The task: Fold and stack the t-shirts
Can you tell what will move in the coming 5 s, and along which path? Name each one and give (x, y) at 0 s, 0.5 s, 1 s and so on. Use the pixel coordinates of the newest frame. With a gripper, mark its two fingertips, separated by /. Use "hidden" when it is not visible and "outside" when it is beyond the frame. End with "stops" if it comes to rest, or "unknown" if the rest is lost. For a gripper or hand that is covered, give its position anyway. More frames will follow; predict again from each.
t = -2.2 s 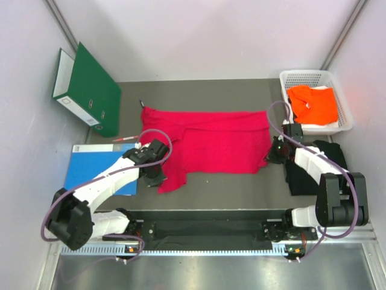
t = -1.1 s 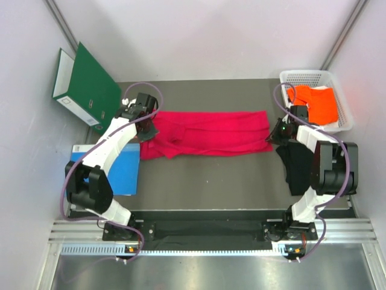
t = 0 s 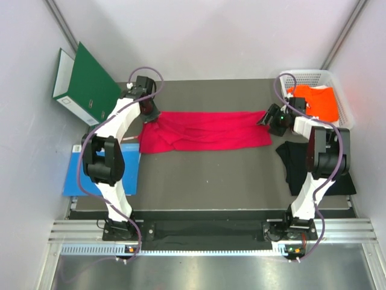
robot's left gripper: (155, 121)/(155, 121) (152, 115)/(158, 111) (150, 125)/(164, 115) (157, 133)/(166, 127) (166, 130)/(166, 130) (165, 120)/(165, 120) (168, 111)/(168, 111) (161, 122)/(174, 110) (156, 134)/(170, 123) (139, 136)/(155, 127) (142, 141)/(154, 135)
robot's right gripper: (258, 124)/(268, 131) (257, 126)/(269, 135) (257, 130)/(270, 139) (258, 128)/(270, 138) (258, 128)/(270, 138) (257, 128)/(270, 137) (257, 128)/(270, 137) (259, 130)/(273, 138) (257, 130)/(271, 137) (259, 132)/(266, 135) (263, 134)/(263, 134)

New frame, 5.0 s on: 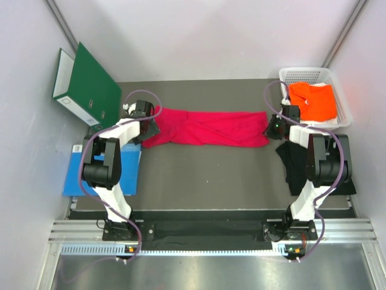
red t-shirt: (204, 128) (204, 128) (204, 128) (204, 128) (204, 129) (203, 132) (205, 136) (211, 140) (221, 136) stops
red pen: hidden hidden hidden (125, 139) hidden hidden hidden (125, 139) hidden hidden (128, 123)
robot's left gripper: (141, 142)/(154, 135) (140, 142)/(153, 135) (138, 137)/(150, 130) (146, 138)/(146, 138) (139, 137)/(139, 137) (137, 152)/(138, 152) (133, 154)/(150, 144) (152, 145)/(169, 139) (166, 123)/(182, 118) (163, 128)/(180, 124) (193, 158)/(208, 151)
robot's right gripper: (263, 134)/(263, 134) (262, 134)/(263, 135) (262, 135)/(263, 135) (262, 135)/(263, 135) (263, 136)/(264, 136) (263, 137)/(264, 137) (263, 145)/(263, 145) (266, 156)/(266, 156) (262, 172)/(266, 175) (259, 160)/(274, 169) (258, 142)/(274, 149)

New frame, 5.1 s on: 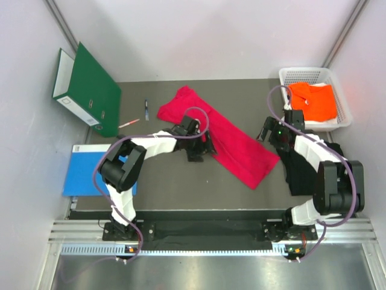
red t-shirt: (221, 135) (221, 135) (213, 142) (207, 150) (202, 157) (204, 151) (209, 142) (216, 132) stops
red pen: (128, 123) (128, 130) (128, 136) stops
robot's left gripper: (203, 161)/(217, 155) (231, 167)/(231, 167) (213, 175)/(213, 175) (186, 190)/(187, 190) (162, 183)/(182, 181) (162, 170)/(183, 167) (167, 175)/(188, 173) (171, 179)/(191, 177) (192, 173)/(205, 170) (192, 175)/(203, 171) (194, 178)/(199, 176)
robot's right gripper: (257, 139)/(274, 145) (256, 131)/(271, 138) (248, 135)/(263, 140) (216, 126)/(230, 127) (190, 117)/(202, 117) (196, 119)/(196, 119) (220, 106)/(220, 106) (229, 120)/(247, 122) (235, 154)/(247, 158) (224, 166)/(233, 171) (229, 180)/(235, 183)

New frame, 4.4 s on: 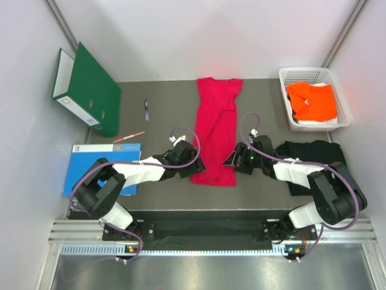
red t-shirt: (216, 132) (216, 132) (216, 134) (216, 137) (216, 138) (215, 140) (212, 146) (213, 138) (213, 134) (213, 130) (213, 126)
robot's left gripper: (194, 173)/(205, 169) (191, 179)/(199, 175) (198, 178)/(198, 178) (191, 183)/(191, 183) (190, 186)/(198, 183) (192, 188)/(192, 188) (182, 198)/(182, 198) (185, 179)/(185, 179) (193, 153)/(193, 153) (193, 139)/(193, 139) (182, 129)/(200, 127)
robot's right gripper: (224, 164)/(234, 169) (228, 179)/(236, 182) (232, 186)/(232, 186) (235, 189)/(235, 189) (235, 189)/(235, 189) (234, 189)/(234, 189) (238, 193)/(238, 193) (237, 177)/(237, 178) (232, 149)/(232, 149) (232, 139)/(232, 139) (227, 127)/(245, 130)

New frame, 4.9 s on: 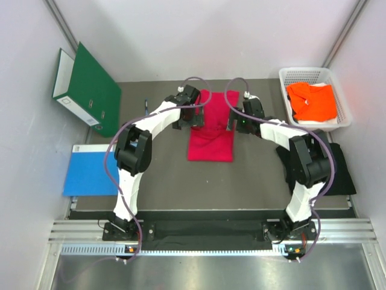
red t-shirt: (213, 126) (213, 126) (213, 126) (213, 126) (214, 130) (212, 142) (214, 138) (213, 133) (213, 130) stops
robot's left gripper: (182, 129)/(200, 127) (168, 152)/(186, 148) (178, 155)/(193, 149) (185, 157)/(191, 154) (192, 162)/(192, 162) (185, 170)/(185, 170) (194, 144)/(194, 144) (195, 127)/(195, 127) (195, 116)/(195, 116) (182, 116)/(199, 112) (180, 137)/(196, 132)
robot's right gripper: (227, 127)/(245, 130) (235, 149)/(252, 154) (225, 149)/(236, 155) (223, 157)/(229, 160) (226, 164)/(226, 164) (232, 171)/(232, 171) (233, 157)/(233, 157) (233, 136)/(233, 136) (235, 118)/(235, 118) (228, 113)/(246, 115) (235, 129)/(252, 133)

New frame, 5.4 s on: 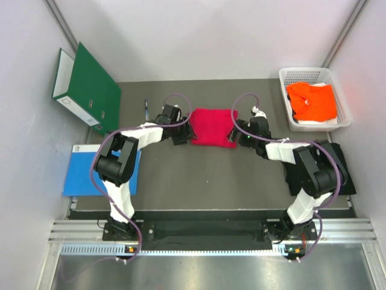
folded black t-shirt: (317, 168) (317, 168) (317, 168) (317, 168) (317, 168) (312, 167) (287, 162) (271, 159) stops
robot's left gripper: (188, 142)/(196, 138) (193, 143)/(193, 143) (181, 152)/(197, 147) (175, 154)/(193, 150) (176, 155)/(194, 151) (177, 155)/(194, 151) (176, 156)/(194, 153) (174, 155)/(192, 152) (178, 141)/(195, 138) (196, 135)/(196, 135) (190, 134)/(190, 134)
robot's right gripper: (228, 136)/(243, 141) (230, 139)/(231, 139) (234, 143)/(253, 146) (266, 153)/(285, 155) (285, 157)/(296, 157) (289, 162)/(289, 162) (256, 158)/(256, 158) (226, 150)/(244, 149) (227, 132)/(248, 134) (242, 141)/(255, 146) (246, 152)/(246, 152)

